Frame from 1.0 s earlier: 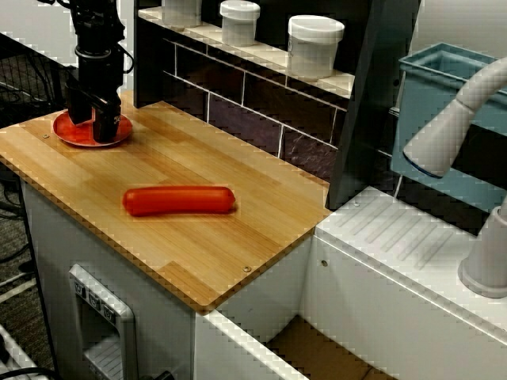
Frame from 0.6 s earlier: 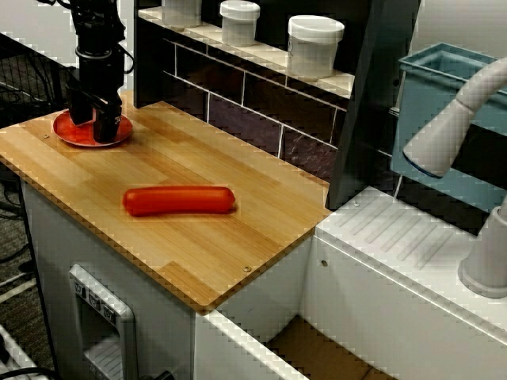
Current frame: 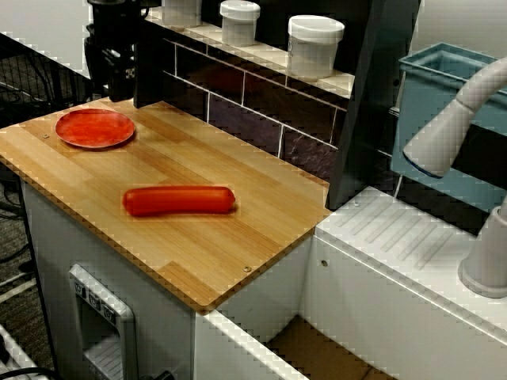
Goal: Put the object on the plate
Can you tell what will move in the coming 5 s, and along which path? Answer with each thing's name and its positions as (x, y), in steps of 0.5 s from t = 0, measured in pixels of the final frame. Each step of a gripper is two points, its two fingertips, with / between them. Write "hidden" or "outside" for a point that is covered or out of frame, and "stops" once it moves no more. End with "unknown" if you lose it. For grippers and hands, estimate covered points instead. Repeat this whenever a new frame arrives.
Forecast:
red sausage: (179, 200) (179, 200) (179, 200) (179, 200) (179, 199) (180, 194) (174, 183) (155, 166) (115, 117) (79, 76) (82, 97)
black robot gripper: (120, 100)/(100, 85) (129, 127)/(111, 106) (157, 154)/(142, 131) (169, 174)/(157, 149) (173, 184)/(161, 158) (180, 201)/(167, 174) (173, 202)/(161, 178) (155, 182)/(144, 161) (116, 132)/(104, 115) (82, 91)/(67, 76) (85, 112)/(70, 97)

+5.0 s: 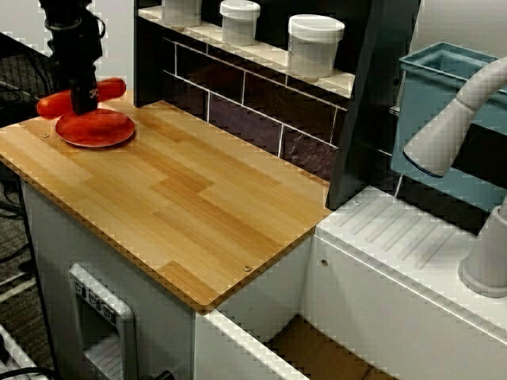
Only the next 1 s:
red sausage: (82, 97) (75, 118) (74, 123)
black robot gripper: (85, 112)/(70, 97) (79, 133)/(64, 116) (82, 136)/(65, 118)

